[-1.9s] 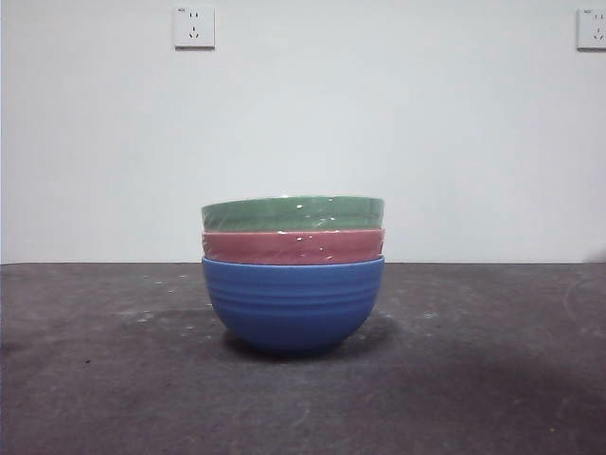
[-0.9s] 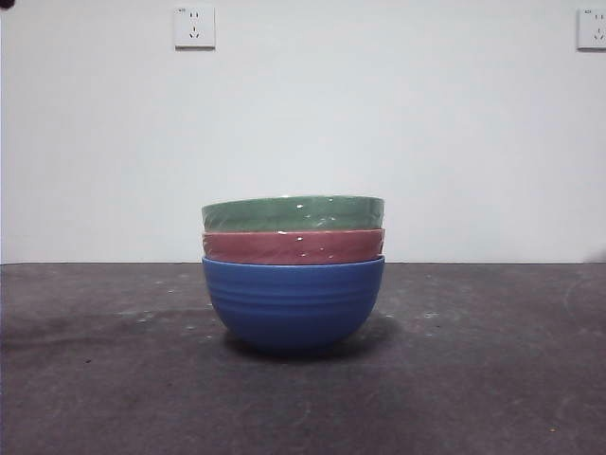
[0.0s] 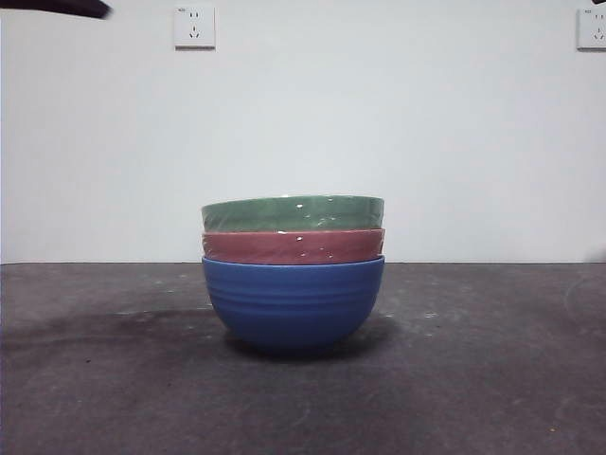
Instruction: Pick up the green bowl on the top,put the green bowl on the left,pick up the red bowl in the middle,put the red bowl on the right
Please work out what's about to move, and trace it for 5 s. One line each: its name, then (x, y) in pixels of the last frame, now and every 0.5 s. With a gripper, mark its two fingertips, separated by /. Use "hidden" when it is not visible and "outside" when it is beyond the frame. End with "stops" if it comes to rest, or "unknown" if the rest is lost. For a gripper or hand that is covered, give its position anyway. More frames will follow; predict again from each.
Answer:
green bowl: (294, 246) (294, 246) (294, 246) (294, 246) (294, 246) (294, 246) (287, 227) (243, 182) (116, 159) (95, 305) (95, 305)
left gripper: (110, 12)/(106, 0) (213, 81)/(246, 38) (281, 186)/(304, 177) (293, 206)/(298, 206) (293, 206)/(299, 206) (282, 222)/(303, 232) (303, 185)/(310, 188) (264, 136)/(272, 140) (153, 116)/(160, 120) (113, 278)/(128, 285) (36, 157)/(76, 151)
right gripper: outside (557, 0)/(591, 9) (550, 0)/(584, 29) (546, 1)/(581, 40) (546, 2)/(581, 42) (546, 2)/(581, 42) (546, 2)/(581, 42) (546, 2)/(581, 42) (546, 3)/(581, 42) (540, 2)/(574, 42) (399, 40)/(438, 76)

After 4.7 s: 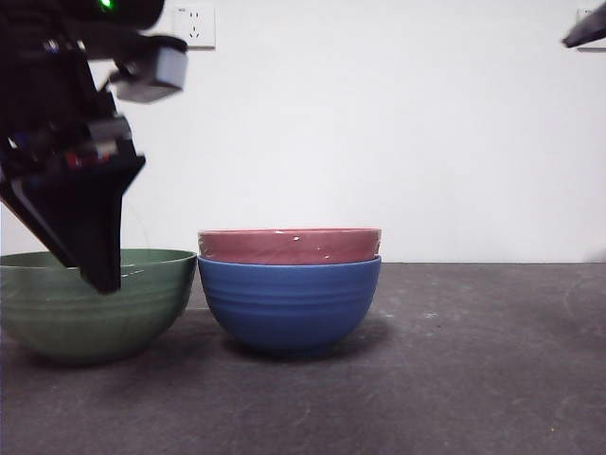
red bowl: (290, 277) (290, 277) (290, 277) (293, 271) (335, 196) (483, 162) (500, 289) (489, 302) (484, 308) stops
left gripper: (86, 282)/(111, 292) (6, 82)/(54, 66) (2, 78)/(16, 64) (0, 76)/(2, 64) (0, 76)/(3, 64) (0, 76)/(3, 64) (0, 71)/(7, 59) (0, 52)/(16, 41) (0, 43)/(21, 31) outside outside
right gripper: (530, 0)/(563, 43) (319, 67)/(361, 98) (255, 205)/(289, 208) (234, 250)/(250, 243) (279, 177)/(286, 171) (419, 149)/(427, 142) (426, 230)/(436, 224) (410, 108)/(428, 110) (487, 50)/(512, 52) (577, 57)/(604, 56) (581, 61)/(604, 60)

